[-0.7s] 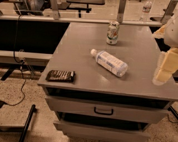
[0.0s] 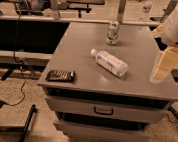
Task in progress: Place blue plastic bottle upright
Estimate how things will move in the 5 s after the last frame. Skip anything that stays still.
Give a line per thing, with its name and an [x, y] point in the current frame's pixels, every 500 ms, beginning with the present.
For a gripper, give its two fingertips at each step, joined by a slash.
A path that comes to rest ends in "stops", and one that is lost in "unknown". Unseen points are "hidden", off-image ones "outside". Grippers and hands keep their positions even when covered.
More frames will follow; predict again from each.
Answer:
clear plastic bottle with blue and white label: [111, 63] [111, 63] [111, 63] [111, 63] [111, 63] [110, 63] [109, 62] [109, 62] [108, 57] [109, 52] [109, 50]
robot gripper with yellow fingers: [154, 81]/[150, 35] [135, 74]/[135, 35] [116, 67]/[120, 34] [101, 62]/[107, 34] [95, 64]/[103, 39] [93, 65]/[100, 44] [93, 64]/[100, 48] [94, 64]/[99, 52] [94, 60]/[99, 50] [94, 55]/[99, 45] [94, 52]/[99, 42]

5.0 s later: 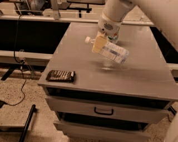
clear plastic bottle with blue and white label: [109, 50] [109, 49] [108, 48] [110, 43] [111, 38] [104, 40] [100, 42] [98, 44] [96, 45] [96, 45] [97, 47]
robot gripper with yellow fingers: [94, 52]/[99, 42] [95, 49]/[100, 39] [97, 46]/[100, 35] [99, 40]/[104, 29] [102, 34]/[108, 22] [97, 35]/[104, 24] [94, 38]/[101, 27] [92, 40]/[99, 28] [90, 41]/[97, 29] [90, 43]/[97, 29] [92, 48]/[99, 27]

